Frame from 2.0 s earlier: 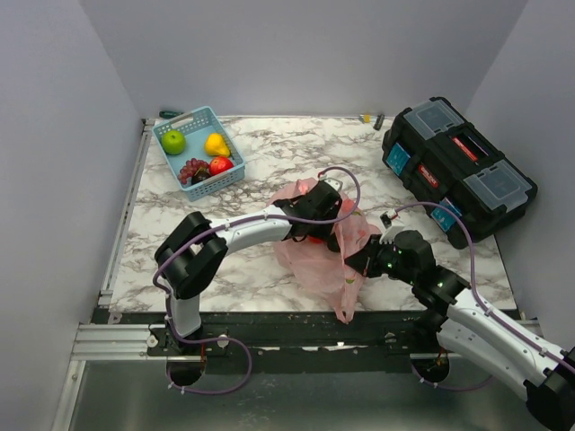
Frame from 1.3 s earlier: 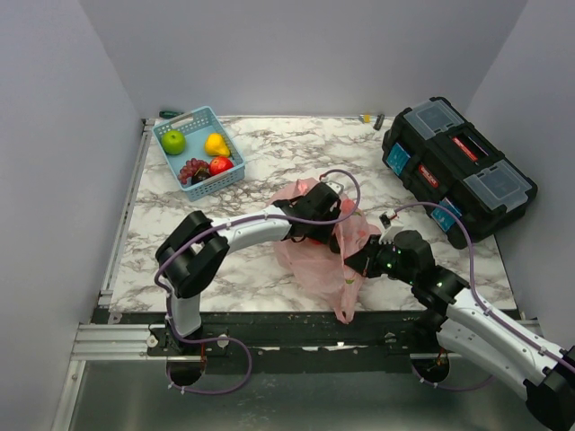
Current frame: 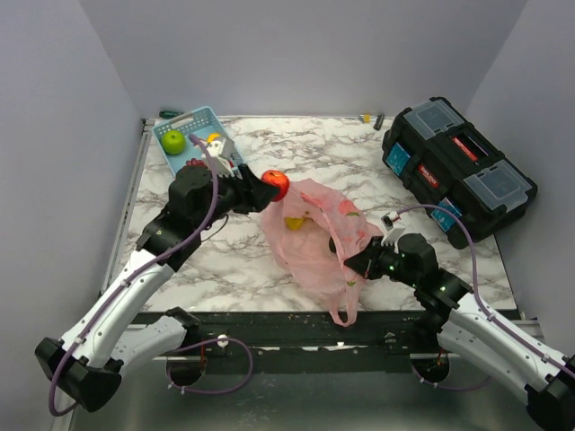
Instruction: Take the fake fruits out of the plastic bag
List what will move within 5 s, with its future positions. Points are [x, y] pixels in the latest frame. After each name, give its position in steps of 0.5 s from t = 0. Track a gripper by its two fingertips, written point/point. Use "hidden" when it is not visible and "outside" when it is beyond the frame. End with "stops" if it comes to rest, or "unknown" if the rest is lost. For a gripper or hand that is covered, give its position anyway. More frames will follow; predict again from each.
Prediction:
red apple: [274, 185] [215, 173] [196, 131] [195, 123] [198, 126] [196, 131] stops
dark green avocado: [336, 244] [336, 244] [336, 244] [336, 244] [336, 244] [336, 244] [339, 241] [344, 235] hidden [327, 245] hidden
robot's left gripper: [266, 188]/[280, 189] [208, 180]/[217, 168] [193, 140]/[196, 125] [193, 138]/[192, 124] [196, 140]/[195, 118] [198, 132]/[199, 106] [250, 134]/[261, 112] [303, 182]/[323, 181] [315, 245]/[332, 264] [311, 263]/[329, 280] [317, 263]/[341, 274]
robot's right gripper: [345, 261]/[345, 261] [345, 260]/[345, 260] [345, 260]/[345, 260] [344, 262]/[344, 262] [344, 263]/[344, 263] [344, 263]/[344, 263] [351, 256]/[351, 256] [362, 250]/[362, 250] [338, 261]/[338, 261] [338, 265]/[338, 265] [348, 266]/[348, 266]

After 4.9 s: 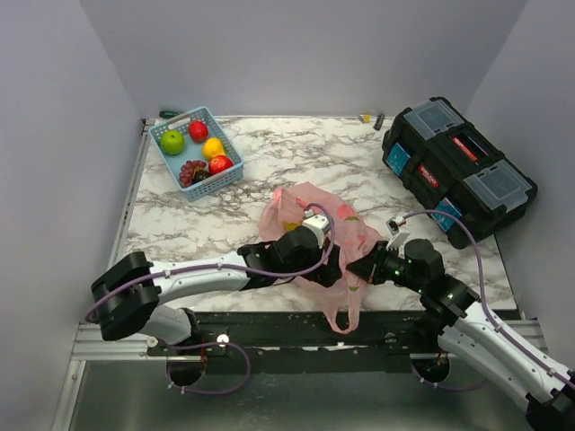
dark green avocado: hidden hidden hidden hidden hidden [324, 241] [304, 222] [247, 168] [202, 154] [193, 151] [190, 151]
robot's left gripper: [318, 262]/[341, 274] [318, 258]/[344, 267] [326, 244]/[351, 252] [328, 238]/[352, 244] [334, 243]/[348, 248] [321, 242]/[335, 249] [294, 236]/[308, 244] [237, 178]/[253, 176] [200, 163]/[208, 149] [191, 155]/[196, 141] [188, 159]/[192, 145]

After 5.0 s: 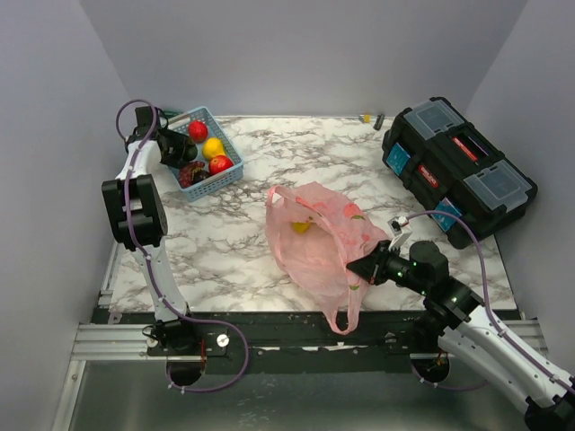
pink plastic bag: [323, 245] [324, 245] [324, 245] [325, 246] [319, 253] [319, 254] [325, 247] [330, 244] [332, 247] [329, 249] [316, 254]
robot's left gripper: [188, 159]/[192, 145] [187, 160]/[194, 142] [238, 156]/[250, 140] [283, 193]/[304, 196] [312, 250]/[327, 264] [308, 262]/[322, 272] [306, 260]/[321, 269] [299, 257]/[316, 266] [298, 255]/[315, 264] [298, 260]/[314, 269] [299, 260]/[318, 270]
robot's right gripper: [347, 265]/[347, 265] [347, 265]/[347, 265] [346, 265]/[346, 265] [348, 263]/[348, 263] [334, 272]/[334, 272] [344, 269]/[344, 269] [341, 237]/[363, 238] [352, 228]/[383, 226] [335, 237]/[361, 227] [329, 235]/[331, 235] [321, 229]/[321, 229]

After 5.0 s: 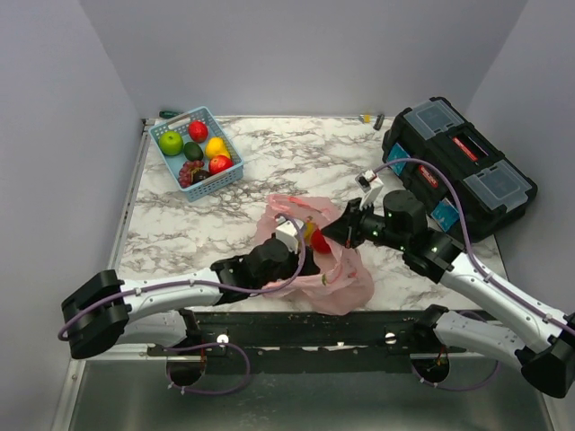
pink plastic bag: [314, 254] [326, 256] [338, 259] [337, 260] [341, 262] [329, 254] [328, 257] [334, 263] [342, 262] [342, 259] [336, 265]
red pomegranate: [322, 241] [329, 242] hidden [335, 247] hidden hidden [316, 248] hidden [327, 239] [331, 235] hidden
robot's left gripper: [300, 259]/[319, 269] [311, 244]/[333, 253] [324, 243]/[346, 252] [325, 254]/[333, 257] [321, 222]/[324, 224] [311, 243]/[315, 245] [310, 269]/[315, 270] [310, 258]/[327, 263] [316, 237]/[341, 245] [319, 234]/[344, 242] [305, 252]/[328, 261]
robot's right gripper: [322, 230]/[322, 230] [336, 242]/[336, 242] [346, 248]/[346, 248] [343, 247]/[343, 247] [340, 250]/[340, 250] [328, 240]/[328, 240] [316, 253]/[316, 253] [341, 260]/[341, 260] [342, 258]/[342, 258] [345, 249]/[350, 249] [323, 238]/[351, 232]

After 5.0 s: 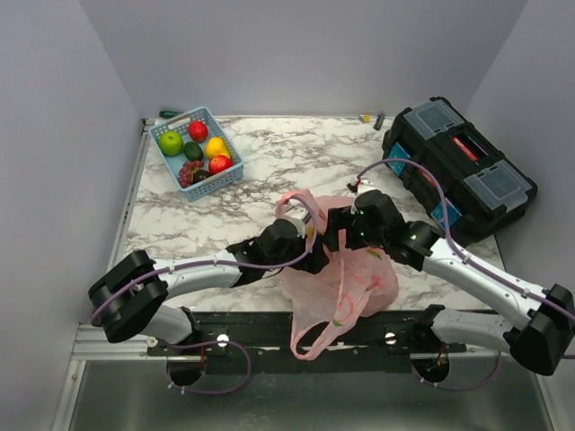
pink plastic bag: [336, 265] [320, 249] [302, 264] [306, 267] [306, 266] [306, 264] [321, 258] [325, 253] [327, 255] [330, 261] [332, 264]
red pomegranate: hidden hidden [289, 243] hidden hidden hidden [314, 252] [320, 269] [317, 267] [252, 207] hidden
yellow fruit: [310, 233] hidden [279, 237] [284, 236] hidden hidden [299, 227] [299, 223] [294, 231] hidden [311, 229]
robot's left gripper: [305, 252]/[328, 260] [295, 264]/[315, 270] [286, 266]/[303, 269] [278, 255]/[302, 259] [288, 242]/[313, 244] [297, 243]/[315, 245] [302, 253]/[319, 260] [310, 270]/[323, 281] [320, 274]/[329, 289] [246, 202]/[267, 205] [199, 182]/[216, 169]
robot's right gripper: [324, 238]/[351, 232] [299, 204]/[299, 204] [310, 253]/[310, 253] [308, 253]/[308, 253] [310, 251]/[310, 251] [316, 253]/[316, 253] [329, 238]/[329, 238] [332, 215]/[332, 215] [332, 220]/[332, 220] [346, 237]/[346, 237] [348, 240]/[348, 240]

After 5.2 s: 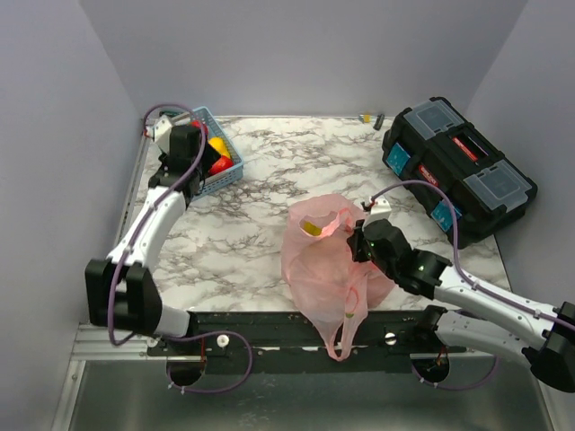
robot's left gripper: [196, 165]/[211, 150] [191, 148]/[202, 133] [187, 155]/[204, 133] [234, 175]/[255, 160] [255, 244]/[274, 255] [308, 283]/[327, 310] [310, 262]/[333, 280] [307, 246]/[330, 260] [308, 247]/[332, 257] [298, 246]/[327, 254] [314, 234]/[341, 244]
robot's right gripper: [348, 239]/[348, 239] [346, 240]/[346, 240] [343, 242]/[343, 242] [343, 240]/[343, 240] [343, 240]/[343, 240] [342, 241]/[342, 241] [342, 241]/[342, 241] [338, 244]/[338, 244] [324, 236]/[324, 236] [329, 250]/[329, 250] [334, 252]/[334, 252]

